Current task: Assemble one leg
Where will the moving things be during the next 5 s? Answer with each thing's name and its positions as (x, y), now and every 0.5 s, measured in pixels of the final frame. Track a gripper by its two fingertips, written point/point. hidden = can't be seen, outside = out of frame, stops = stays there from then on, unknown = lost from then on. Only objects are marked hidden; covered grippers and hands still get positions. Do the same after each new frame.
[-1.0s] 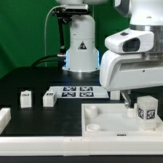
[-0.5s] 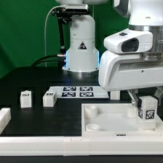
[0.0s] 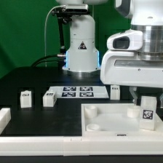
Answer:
robot gripper: (138, 105)/(158, 108) (140, 104)/(157, 110) (142, 102)/(156, 112) (132, 103)/(162, 111) (130, 104)/(162, 107) (130, 108)/(162, 104) (138, 107)/(156, 105) (137, 107)/(156, 106) (138, 104)/(157, 109) (134, 104)/(159, 110) (128, 104)/(162, 110)

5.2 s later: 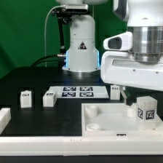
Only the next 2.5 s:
white table leg: (146, 113) (146, 113) (145, 114) (146, 114) (138, 113) (127, 113)
white square tabletop: (123, 122) (122, 122) (122, 122) (122, 122) (115, 120) (105, 117)
robot gripper: (126, 105)/(162, 110) (131, 107)/(160, 109) (135, 109)/(158, 108) (137, 109)/(157, 108) (129, 107)/(147, 110) (118, 104)/(134, 112)

